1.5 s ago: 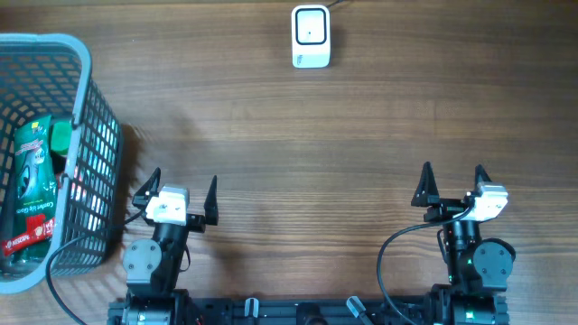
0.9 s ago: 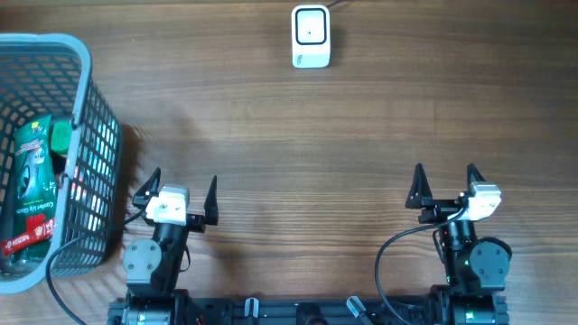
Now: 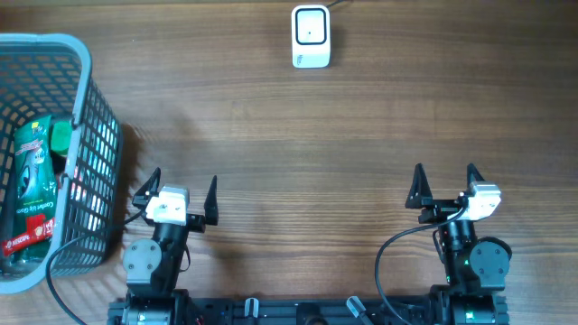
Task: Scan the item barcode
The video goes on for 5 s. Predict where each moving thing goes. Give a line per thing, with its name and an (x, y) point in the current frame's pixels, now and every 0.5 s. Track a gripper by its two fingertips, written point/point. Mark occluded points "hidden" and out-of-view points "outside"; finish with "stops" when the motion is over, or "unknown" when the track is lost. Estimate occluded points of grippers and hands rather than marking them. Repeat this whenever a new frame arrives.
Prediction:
red Nescafe stick sachet: (33, 236) (33, 236) (33, 236) (33, 236) (33, 236) (33, 236) (33, 236) (34, 233) (36, 223) (15, 139) (135, 129)
left gripper: (158, 168)/(215, 175) (151, 166)/(214, 173) (143, 164)/(213, 170) (137, 162)/(212, 168) outside outside (5, 209)/(22, 217) (14, 206)/(36, 215) (23, 213)/(36, 221) (5, 139)/(17, 142) (128, 132)/(140, 135)

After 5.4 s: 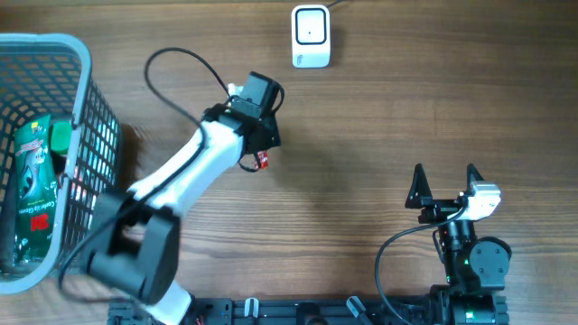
red Nescafe stick sachet: (259, 135) (256, 158) (256, 158) (256, 158) (256, 158) (256, 158) (256, 158) (256, 158) hidden hidden (256, 158)
green 3M gloves packet: (34, 190) (34, 190) hidden (34, 190) (34, 190) (30, 124) (90, 85) (317, 159) stops
left gripper: (254, 140)/(266, 143) (247, 128)/(287, 132) (33, 72)/(69, 88) (27, 157)/(51, 185) (36, 149)/(54, 162) (17, 122)/(31, 129) (69, 94)/(83, 99) (305, 155)/(305, 170) (323, 143)/(314, 162) (134, 79)/(159, 101) (17, 50)/(60, 73)

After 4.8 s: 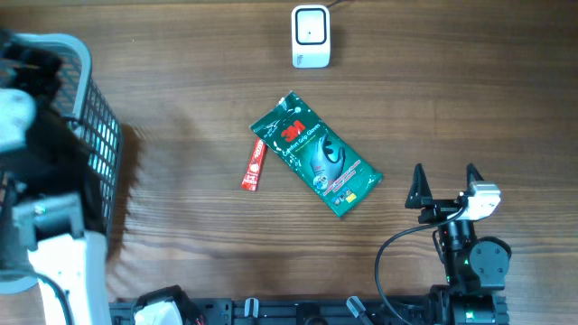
small jar with green lid: hidden (62, 138) (62, 138) hidden hidden (51, 127) hidden (43, 133) (46, 135) (48, 137) (34, 132)
left gripper: (7, 36)/(56, 60) (36, 78)/(67, 99) (34, 101)/(61, 120) (58, 111)/(66, 145) (45, 103)/(62, 131) (32, 81)/(49, 93) (18, 72)/(28, 73) (11, 90)/(24, 96) (27, 103)/(36, 119) (42, 115)/(48, 143) (34, 111)/(41, 145)

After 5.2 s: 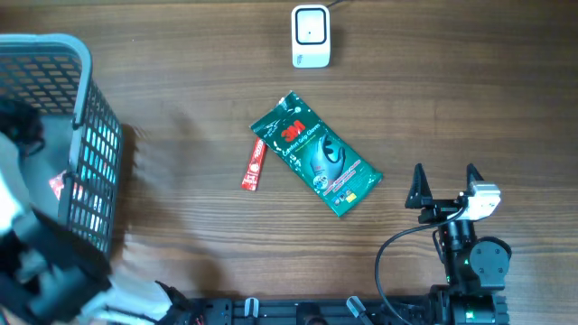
small jar with green lid: (23, 127) (93, 105) (247, 152) (255, 172) (256, 184) stops
left gripper: (22, 105)/(31, 137) (72, 110)/(128, 97) (246, 135)/(264, 161) (247, 150)/(272, 154) (256, 94)/(277, 91) (193, 18)/(216, 17) (47, 62)/(92, 77) (6, 96)/(39, 112) (0, 144)/(13, 155) outside outside

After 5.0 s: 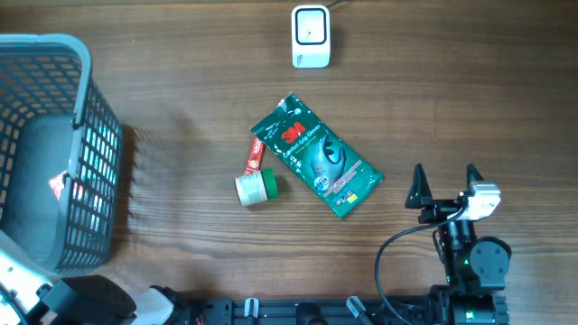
small red and white packet: (67, 185) (67, 185) (67, 185) (67, 185) (67, 185) (67, 185) hidden hidden (155, 92) hidden (313, 164)
left gripper: outside outside outside outside outside (22, 123)/(42, 141) (55, 157)/(58, 183) outside (184, 92)/(195, 116) (311, 139)/(320, 165) (276, 79)/(297, 107)

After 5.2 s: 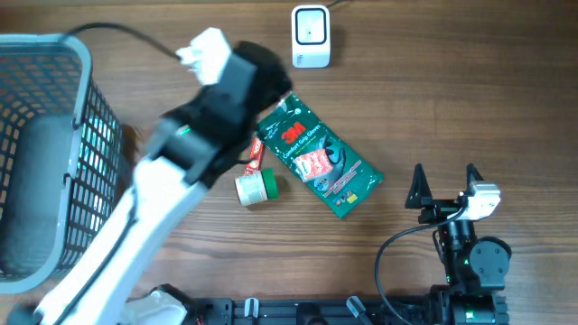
left gripper: (262, 54)/(287, 83) (47, 29)/(96, 58) (2, 152)/(31, 168) (29, 151)/(49, 175) (57, 150)/(67, 182) (69, 174)/(67, 206) (60, 187)/(59, 218) (42, 170)/(58, 207) (54, 169)/(61, 207) (93, 159)/(94, 194) (242, 112)/(249, 137)

